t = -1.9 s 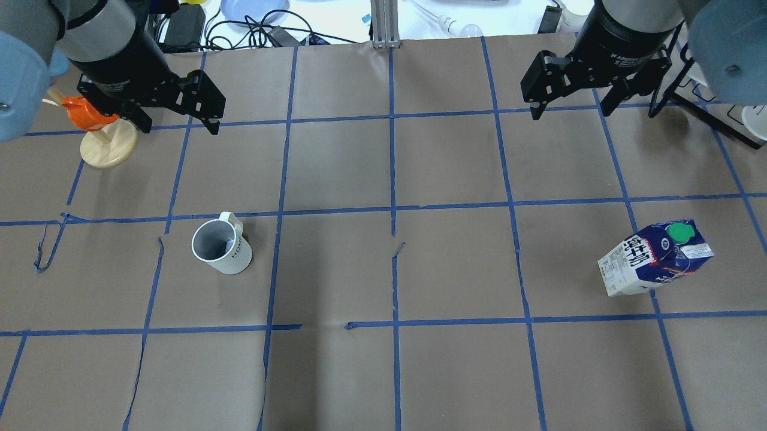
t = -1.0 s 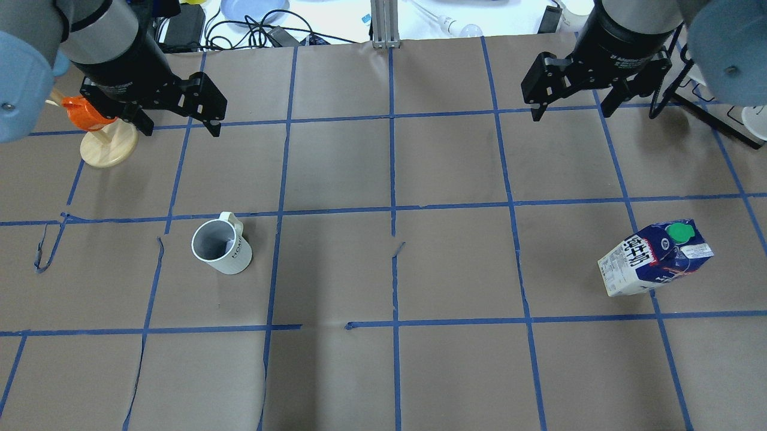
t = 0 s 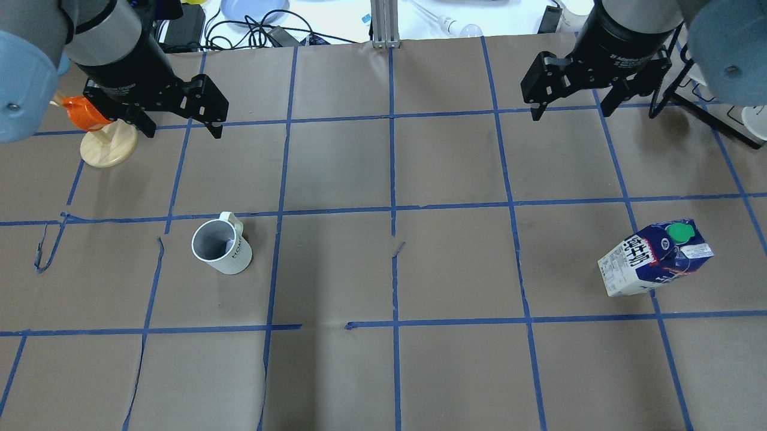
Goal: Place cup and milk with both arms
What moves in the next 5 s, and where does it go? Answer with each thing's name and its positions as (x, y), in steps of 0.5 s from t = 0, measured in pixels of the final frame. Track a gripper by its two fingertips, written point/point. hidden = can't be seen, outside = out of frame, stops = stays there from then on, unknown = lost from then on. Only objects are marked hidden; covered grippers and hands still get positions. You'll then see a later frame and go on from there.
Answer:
white mug: (222, 244) (222, 244) (222, 244) (222, 244) (222, 244) (222, 244) (229, 243) (246, 224) (308, 203) (367, 213) (381, 221)
robot's left gripper: (155, 132)/(217, 132) (155, 132)/(216, 132) (157, 135)/(218, 135) (183, 175)/(238, 176) (217, 229)/(263, 229) (225, 241)/(269, 241) (245, 246)/(258, 245) (257, 225)/(259, 224) (324, 198)/(327, 198) (389, 214)/(391, 213) (406, 226)/(409, 225)

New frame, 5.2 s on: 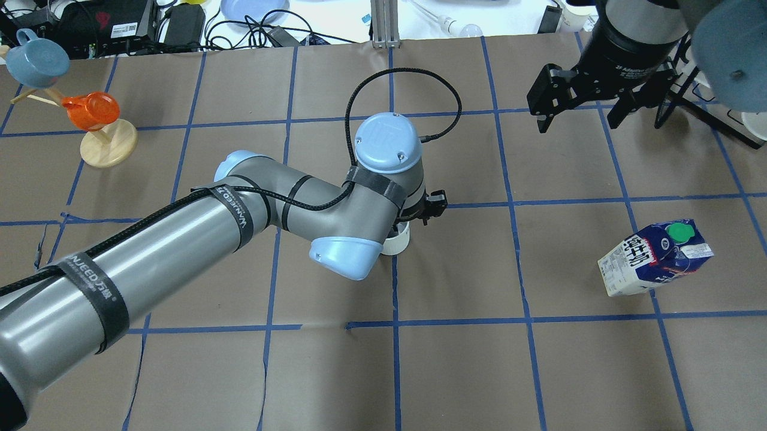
blue and white milk carton: (653, 257) (653, 257) (653, 257) (653, 257) (653, 257) (655, 255) (656, 253) (615, 237) (543, 225) (472, 212) (440, 214)
robot's left gripper: (400, 224)/(416, 220) (351, 193)/(394, 186) (256, 156)/(307, 156) (179, 133)/(238, 131) (163, 134)/(224, 133) (149, 129)/(211, 130) (150, 131)/(211, 131) stops
robot's right gripper: (544, 126)/(609, 123) (586, 126)/(650, 120) (653, 146)/(715, 139) (673, 206)/(732, 203) (657, 248)/(713, 249) (659, 251)/(700, 252) (668, 247)/(691, 248) (640, 206)/(663, 205) (528, 161)/(549, 161) (454, 183)/(474, 185) (432, 204)/(453, 206)

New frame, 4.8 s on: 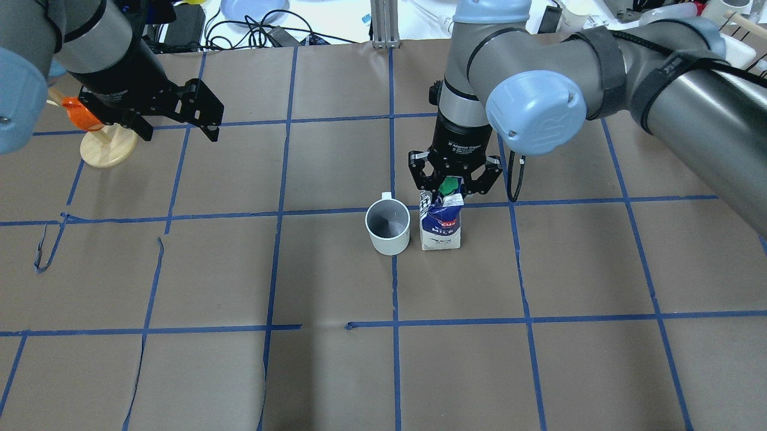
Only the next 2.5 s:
robot's right gripper: (437, 200)/(458, 202) (431, 207)/(454, 209) (431, 171)/(485, 175) (479, 140)/(544, 140) (527, 121)/(593, 119) (527, 106)/(596, 104)

